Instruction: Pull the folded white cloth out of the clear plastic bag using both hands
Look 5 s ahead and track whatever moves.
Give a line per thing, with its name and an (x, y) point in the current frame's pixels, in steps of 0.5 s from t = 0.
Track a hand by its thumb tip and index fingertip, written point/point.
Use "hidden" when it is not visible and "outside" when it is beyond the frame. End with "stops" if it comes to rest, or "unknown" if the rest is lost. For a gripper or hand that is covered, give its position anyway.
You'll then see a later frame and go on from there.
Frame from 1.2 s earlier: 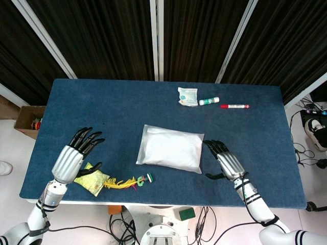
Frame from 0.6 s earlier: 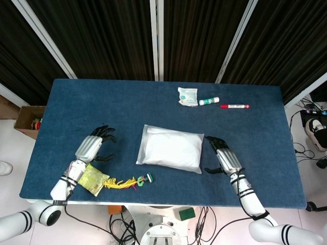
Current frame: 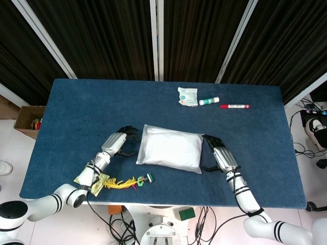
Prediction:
folded white cloth: (172, 149) (172, 149) (175, 148) (176, 147) (176, 147) (175, 147) (174, 148) (173, 147) (169, 144) (155, 136) (137, 130)
clear plastic bag: (171, 149) (171, 149) (174, 148) (175, 147) (175, 147) (174, 147) (173, 148) (172, 147) (174, 145) (191, 141) (206, 139)
left robot hand: (135, 152)/(138, 141) (141, 157)/(146, 138) (146, 154)/(151, 136) (148, 151)/(154, 136) (148, 146)/(153, 135) (147, 144)/(151, 135) (146, 143)/(149, 136) (145, 143)/(148, 136) (141, 143)/(143, 135) (127, 140)/(127, 132) (110, 135)/(111, 126)
right robot hand: (201, 167)/(202, 136) (199, 166)/(201, 136) (201, 168)/(200, 136) (202, 167)/(200, 134) (209, 157)/(206, 129) (212, 147)/(206, 125) (208, 141)/(202, 126) (204, 139)/(200, 130) (208, 136)/(205, 130) (226, 134)/(223, 128) (242, 133)/(241, 127)

